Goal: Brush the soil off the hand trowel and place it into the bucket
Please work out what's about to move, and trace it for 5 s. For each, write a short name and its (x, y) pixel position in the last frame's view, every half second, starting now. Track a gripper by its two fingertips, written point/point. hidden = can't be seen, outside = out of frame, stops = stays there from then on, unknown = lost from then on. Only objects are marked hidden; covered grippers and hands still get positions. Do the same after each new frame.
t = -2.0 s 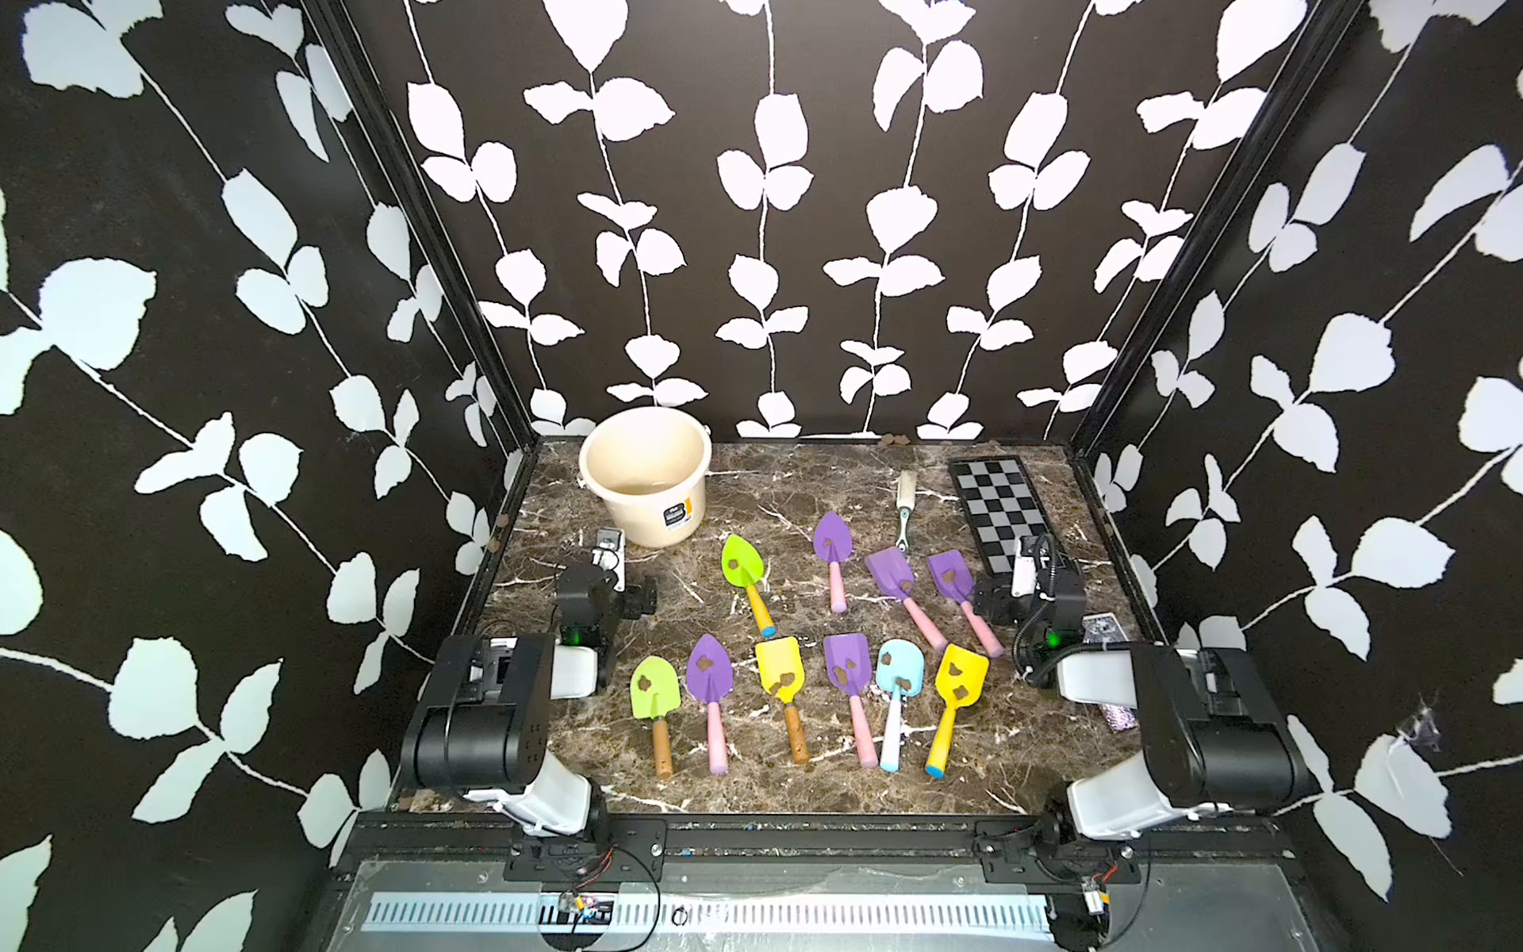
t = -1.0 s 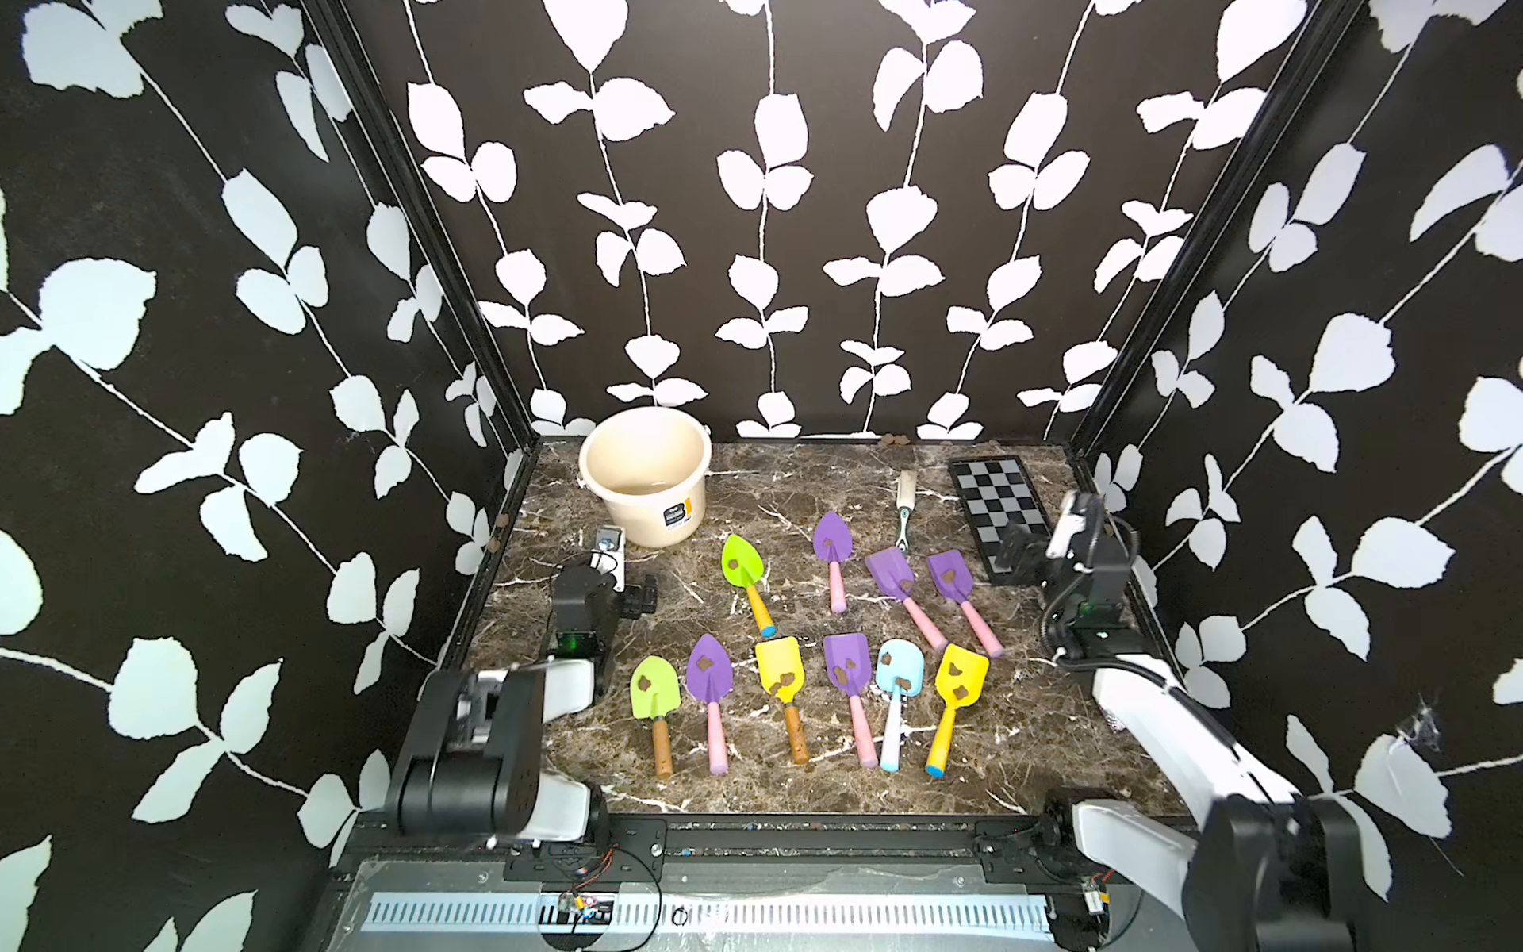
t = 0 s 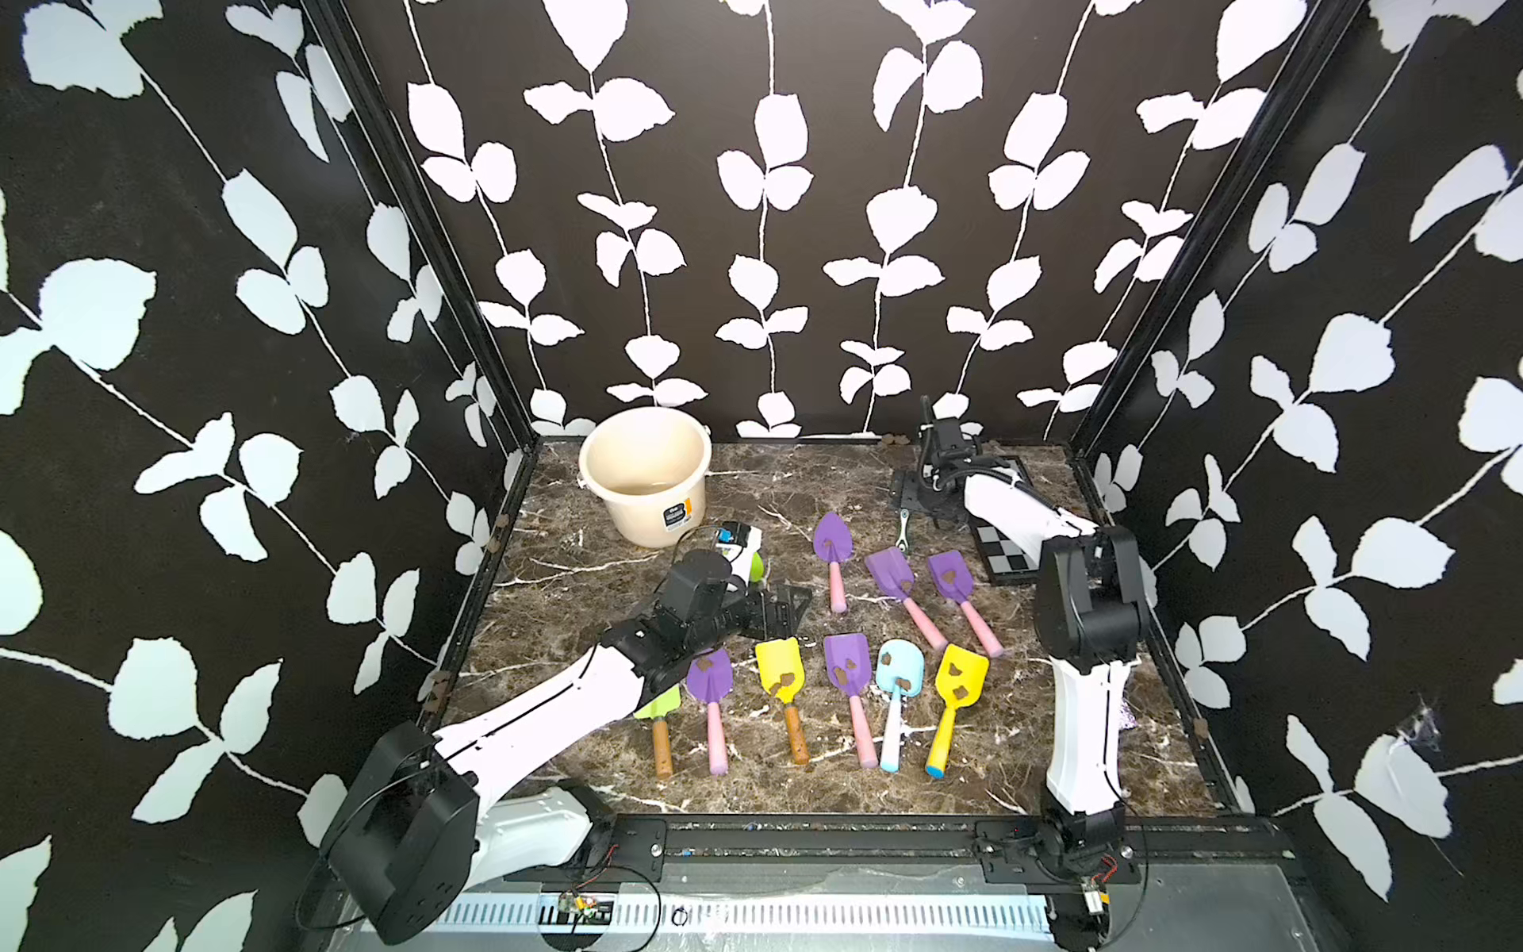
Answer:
white brush with green handle: (904, 507) (904, 507) (907, 507) (920, 466) (919, 452) (864, 547) (864, 538) (847, 519) (847, 492) (847, 465) (864, 431)
robot's left gripper: (760, 588)/(808, 594) (763, 576)/(812, 586) (753, 578)/(802, 583) (762, 567)/(811, 566) (796, 481)/(835, 476) (856, 466)/(892, 462) (860, 484)/(873, 481) (844, 460)/(847, 458) (823, 407)/(823, 405) (812, 414)/(817, 401) (766, 437)/(796, 420)
robot's right gripper: (895, 493)/(939, 505) (892, 488)/(923, 496) (897, 499)/(914, 502) (903, 473)/(917, 474) (904, 438)/(921, 438) (837, 521)/(854, 514) (843, 528)/(860, 522) (822, 545)/(866, 531) (833, 514)/(838, 515) (839, 513)/(840, 513) (883, 469)/(888, 466)

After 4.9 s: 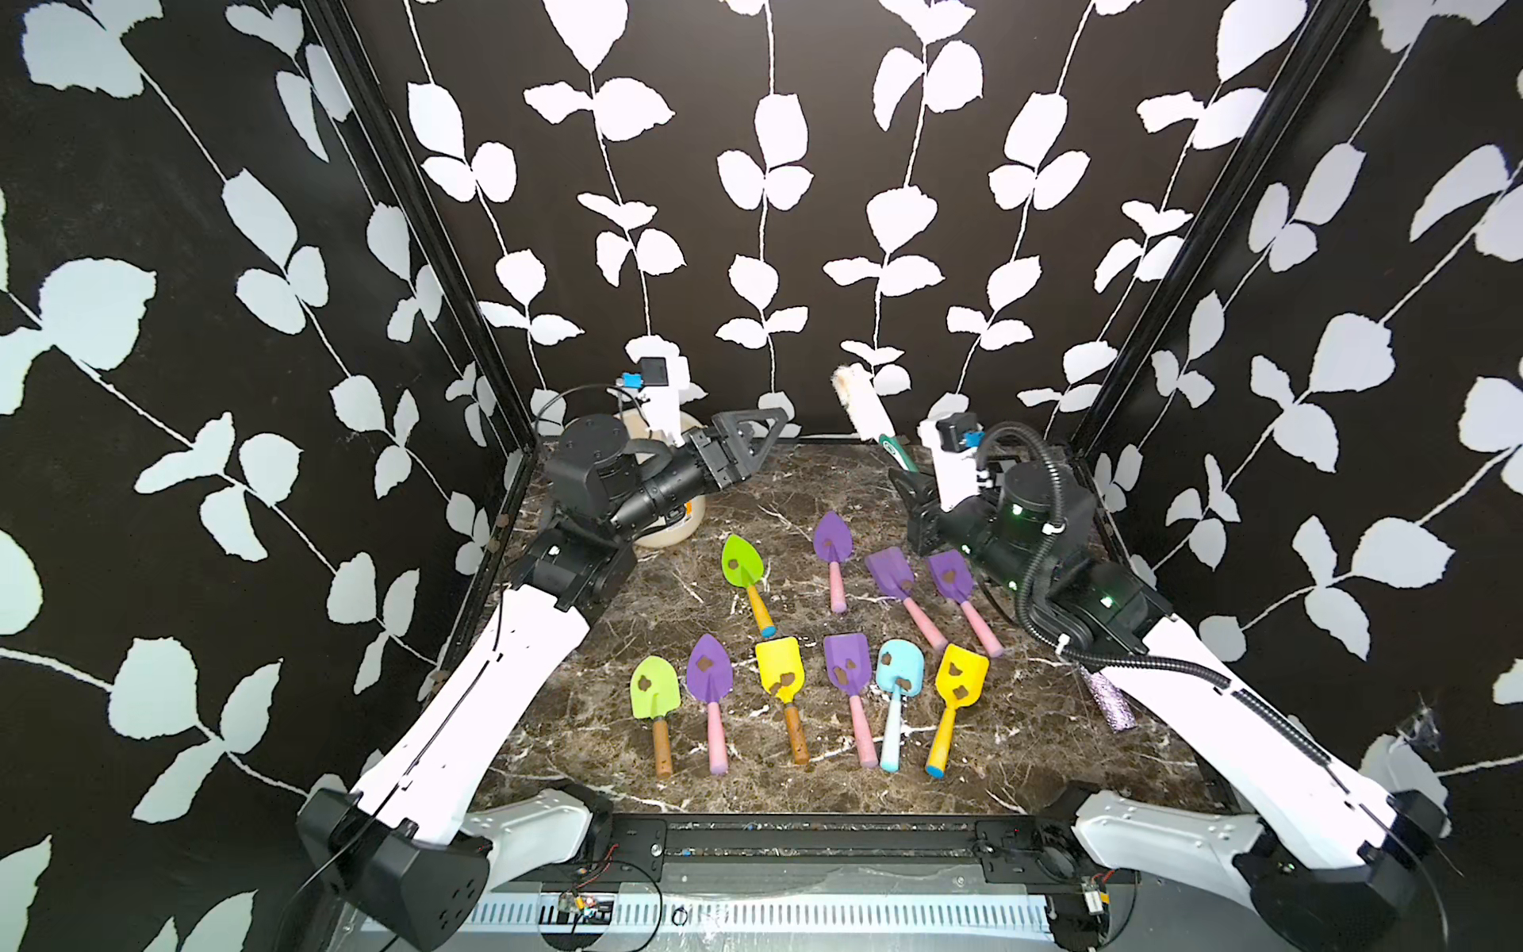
white brush with green handle: (876, 424) (818, 459) (797, 476) (804, 459) (800, 428) (800, 424) (800, 421) (802, 419) (831, 432) (861, 446) (890, 459)
robot's left gripper: (753, 429)/(784, 415) (783, 453)/(807, 427) (785, 446)/(789, 437) (784, 425)/(788, 420) (792, 404)/(793, 400) (792, 400)/(792, 396) (793, 398)/(792, 394) (798, 394)/(797, 390) (810, 390)/(810, 382) (744, 448)/(777, 435) (734, 585)/(782, 577)
robot's right gripper: (889, 473)/(894, 470) (827, 478)/(830, 474) (820, 493)/(828, 482) (797, 532)/(845, 486) (812, 483)/(823, 482) (829, 458)/(832, 460) (831, 455)/(831, 455) (830, 455)/(830, 456) (839, 450)/(839, 450) (904, 452)/(905, 454) (904, 475)/(905, 477)

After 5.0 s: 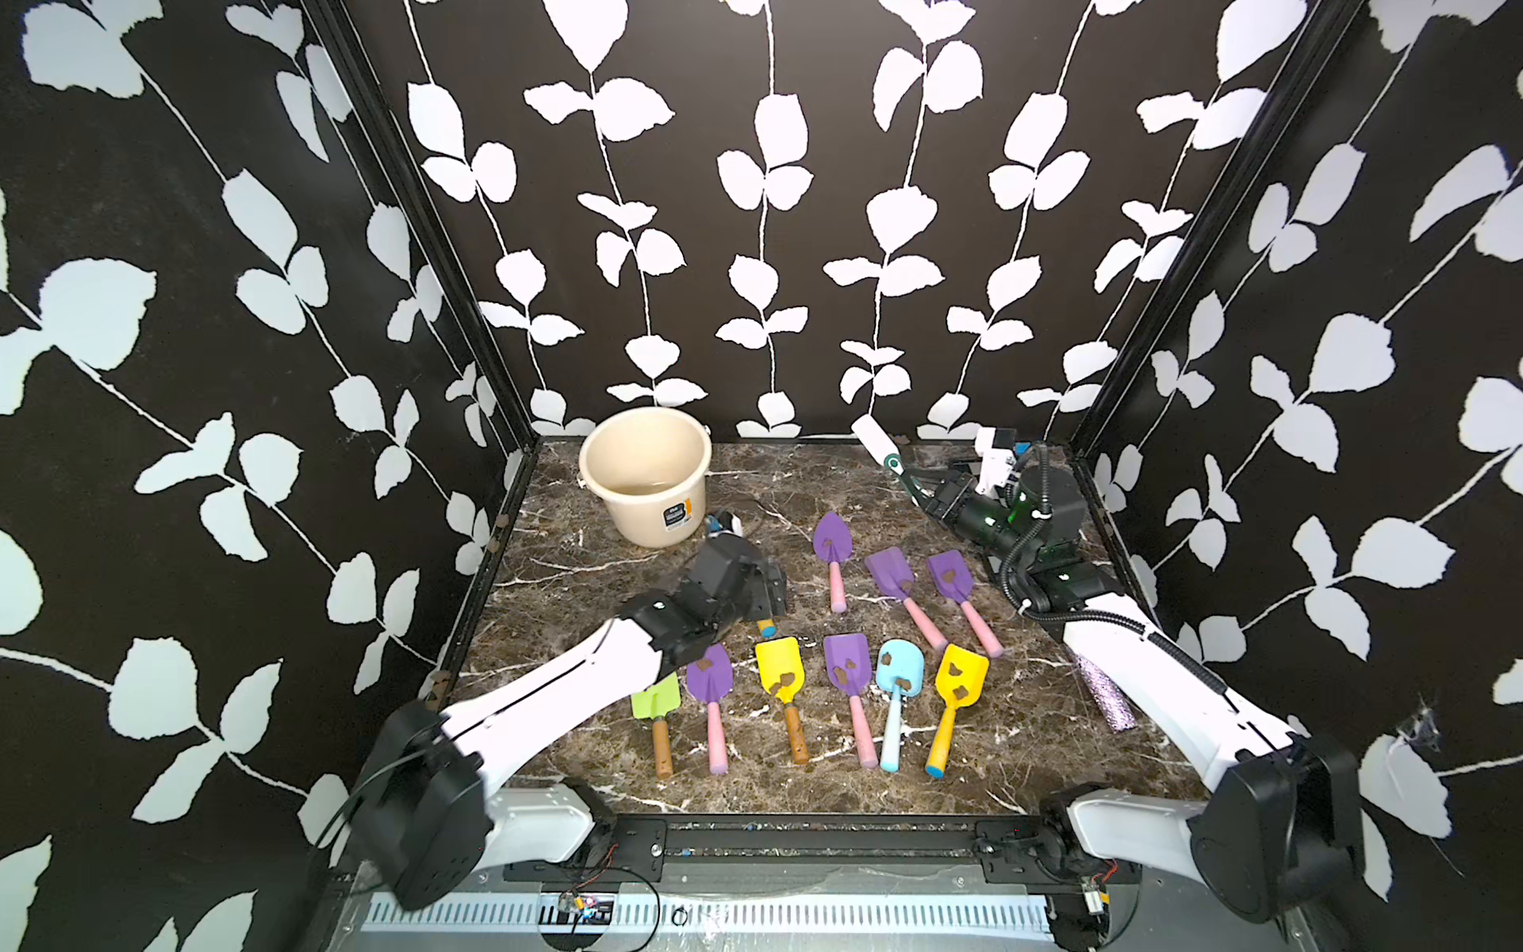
white brush with green handle: (890, 459) (888, 467) (891, 468) (892, 469) (866, 483) (846, 520) (825, 557) (827, 556) (811, 558) (859, 531) (852, 547)
green trowel with yellow handle: (750, 583) (750, 583) (752, 582) (770, 572) (800, 540) (791, 553) (782, 566) (777, 573) (785, 568) (781, 569) (745, 538)
robot's left gripper: (734, 585)/(782, 577) (748, 612)/(783, 604) (749, 621)/(770, 616) (755, 615)/(767, 613) (770, 584)/(784, 586) (758, 602)/(771, 606) (750, 602)/(763, 606) (746, 610)/(760, 614) (754, 599)/(768, 603) (749, 601)/(762, 605) (711, 577)/(725, 580)
robot's right gripper: (904, 475)/(905, 477) (904, 482)/(905, 484) (906, 487)/(908, 489) (919, 486)/(920, 488) (889, 503)/(890, 505) (843, 546)/(845, 546) (845, 575)/(847, 576) (861, 563)/(863, 564) (826, 572)/(828, 574) (879, 546)/(880, 548) (866, 569)/(870, 567)

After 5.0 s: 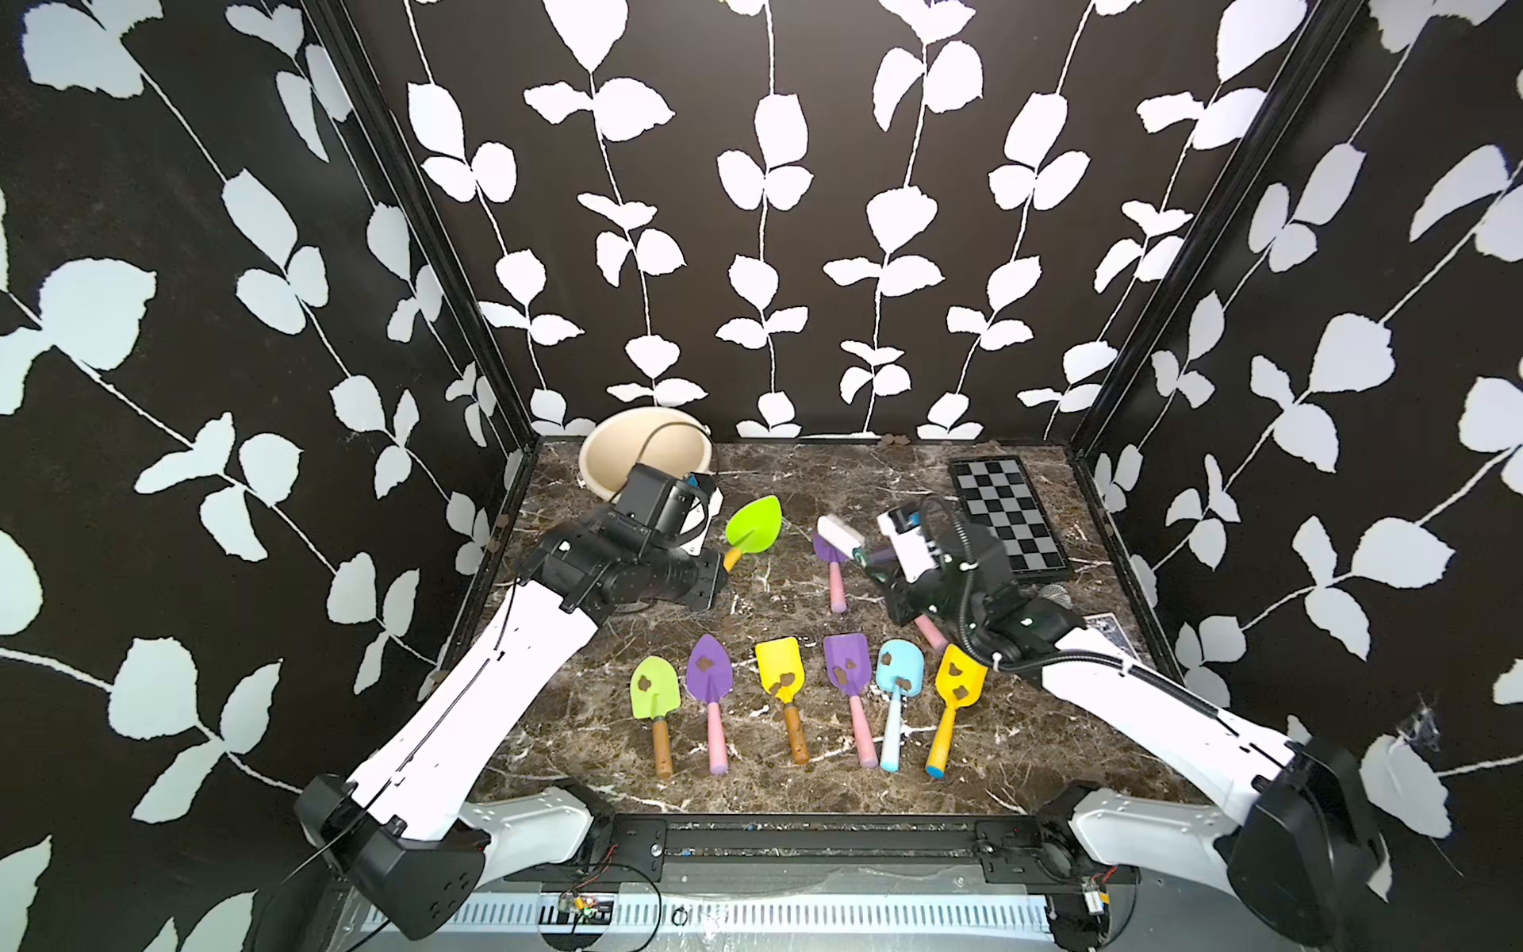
white brush with green handle: (852, 547) (837, 550) (821, 553) (803, 558) (774, 573) (796, 540) (830, 495) (778, 533) (792, 531) (858, 529) (881, 537)
green trowel with yellow handle: (745, 538) (739, 542) (733, 546) (729, 550) (732, 550) (737, 548) (742, 545) (742, 538) (740, 552) (731, 464) (685, 439)
robot's left gripper: (711, 577)/(725, 580) (712, 599)/(726, 602) (708, 597)/(722, 600) (694, 592)/(709, 594) (700, 596)/(715, 598) (704, 594)/(718, 596) (709, 591)/(723, 594) (712, 582)/(725, 585) (711, 586)/(724, 589) (718, 519)/(732, 518) (678, 468)/(688, 458)
robot's right gripper: (866, 569)/(870, 567) (799, 613)/(800, 607) (805, 593)/(806, 589) (815, 598)/(817, 593) (787, 601)/(788, 596) (816, 569)/(818, 565) (836, 529)/(841, 525) (795, 552)/(799, 551) (813, 544)/(815, 545) (883, 533)/(886, 534) (889, 556)/(892, 557)

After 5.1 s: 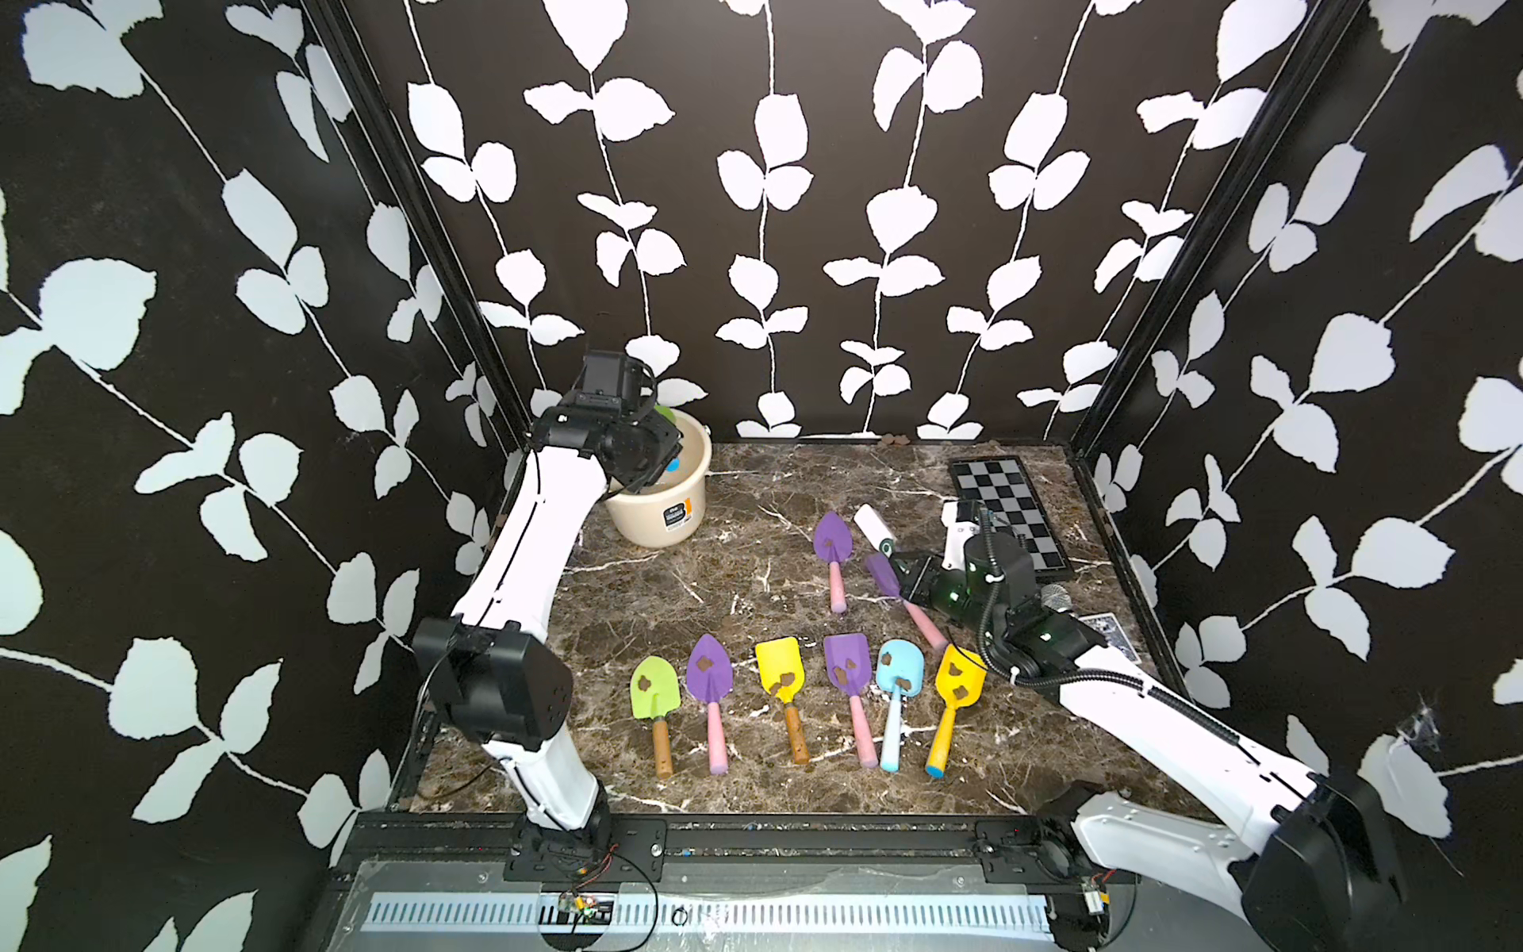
white brush with green handle: (883, 540) (890, 543) (893, 544) (893, 549) (885, 552) (875, 552) (874, 551) (876, 548) (883, 549) (877, 540) (849, 538)
green trowel with yellow handle: (669, 438) (673, 471) (673, 474) hidden hidden (654, 497) stops
light green trowel with wooden handle: (657, 709) (657, 709) (657, 709) (657, 709) (657, 709) (657, 709) (657, 709) (657, 706) (681, 657) (748, 572) (792, 543)
robot's left gripper: (668, 462)/(676, 451) (678, 483)/(684, 472) (679, 487)/(685, 475) (638, 497)/(679, 454) (652, 594)/(717, 580) (633, 711)/(699, 697) (640, 767)/(686, 748) (663, 765)/(677, 760) (674, 719)/(688, 715) (752, 610)/(765, 612) (773, 588)/(785, 592)

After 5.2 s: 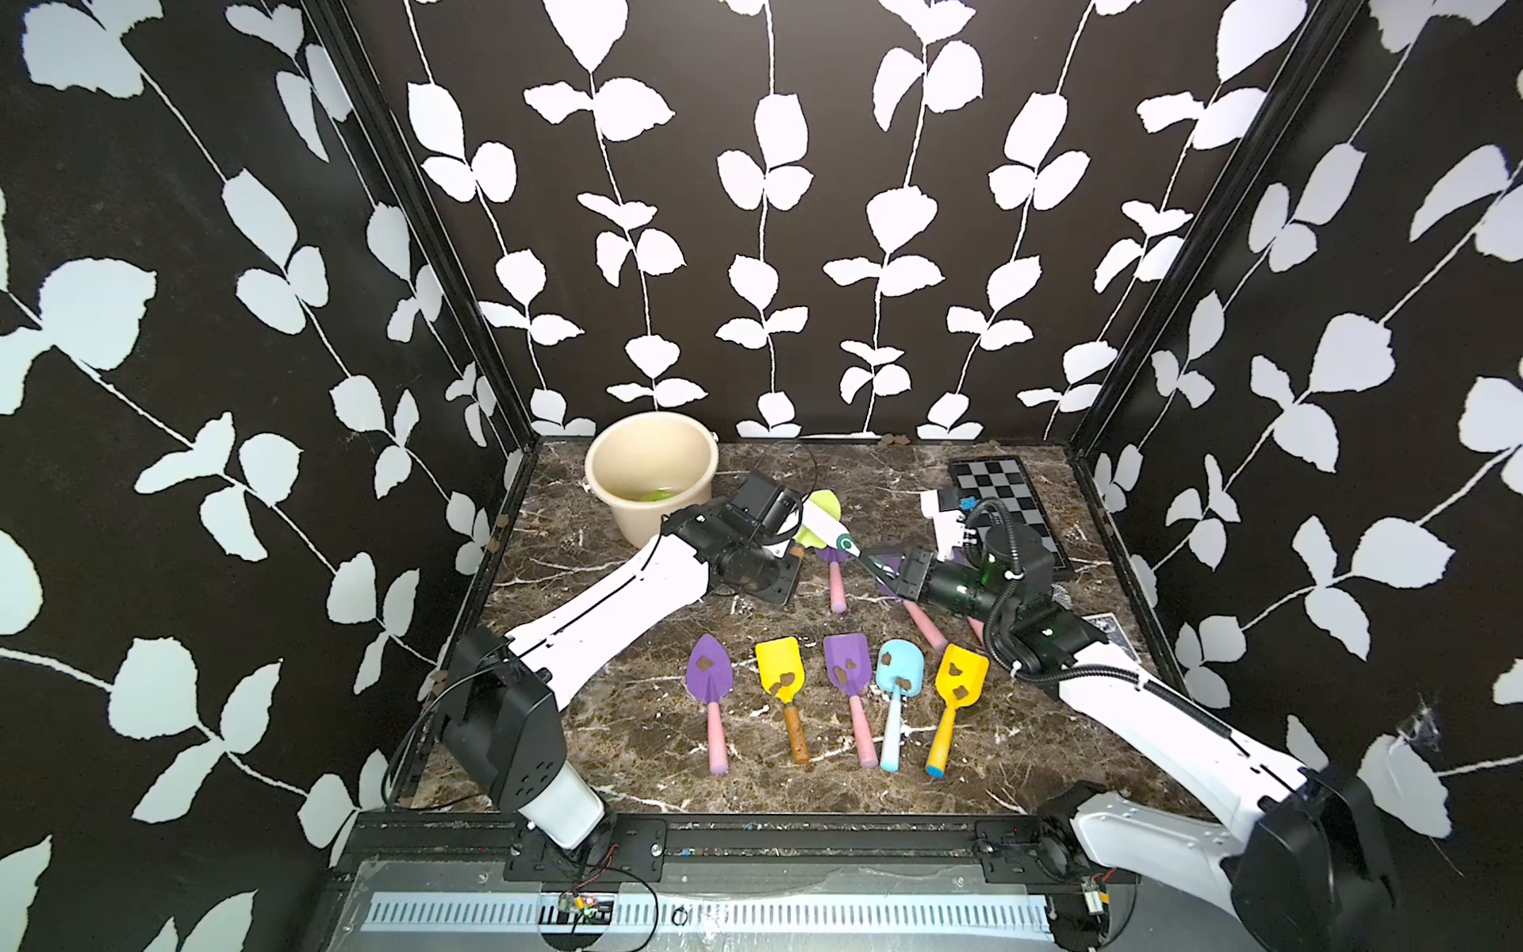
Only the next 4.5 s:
white brush with green handle: (840, 538) (838, 545) (845, 546) (827, 548) (835, 541) (856, 531) (826, 556) (818, 554) (811, 553) (789, 568)
light green trowel with wooden handle: (807, 533) (802, 545) (791, 562) (791, 560) (792, 555) (780, 544) (767, 534) (752, 544) stops
robot's left gripper: (778, 581)/(790, 585) (773, 588)/(785, 592) (761, 599)/(772, 604) (759, 599)/(770, 605) (759, 594)/(770, 601) (732, 592)/(744, 598) (734, 587)/(746, 590) (720, 599)/(733, 603) stops
robot's right gripper: (861, 556)/(863, 557) (856, 558)/(858, 560) (865, 562)/(868, 563) (830, 565)/(831, 566) (840, 556)/(842, 558) (895, 540)/(898, 540) (833, 599)/(836, 594) (811, 595)/(811, 591) (834, 583)/(834, 579) (803, 602)/(801, 598)

